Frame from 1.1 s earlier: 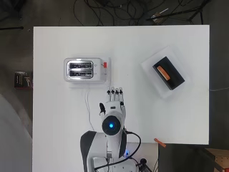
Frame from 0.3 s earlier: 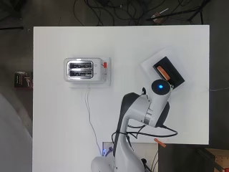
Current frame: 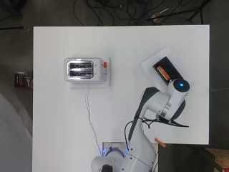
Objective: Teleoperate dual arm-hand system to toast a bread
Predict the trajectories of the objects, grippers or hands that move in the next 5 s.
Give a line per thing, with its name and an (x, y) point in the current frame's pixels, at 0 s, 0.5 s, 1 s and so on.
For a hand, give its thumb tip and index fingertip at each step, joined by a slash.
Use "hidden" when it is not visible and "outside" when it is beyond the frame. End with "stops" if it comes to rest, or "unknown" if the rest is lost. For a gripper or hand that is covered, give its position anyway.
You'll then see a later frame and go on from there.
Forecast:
slice of bread: (164, 73) (164, 73) hidden (163, 72) (166, 72) hidden hidden hidden hidden (83, 65) hidden
white five-fingered robot hand: (161, 90)/(167, 82) (162, 78)/(168, 72) (161, 75)/(166, 71) (162, 75)/(167, 71) (164, 75)/(169, 70) (149, 71)/(153, 67) (121, 66)/(124, 60) (94, 60)/(96, 54) (87, 63)/(88, 56) (85, 67)/(85, 61) (83, 69)/(84, 63)

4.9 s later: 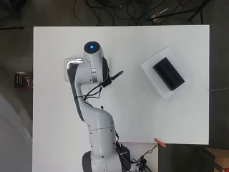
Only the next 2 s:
white five-fingered robot hand: (81, 69)/(82, 63) (90, 71)/(91, 62) (97, 72)/(97, 62) (103, 73)/(101, 63) (108, 74)/(106, 65)

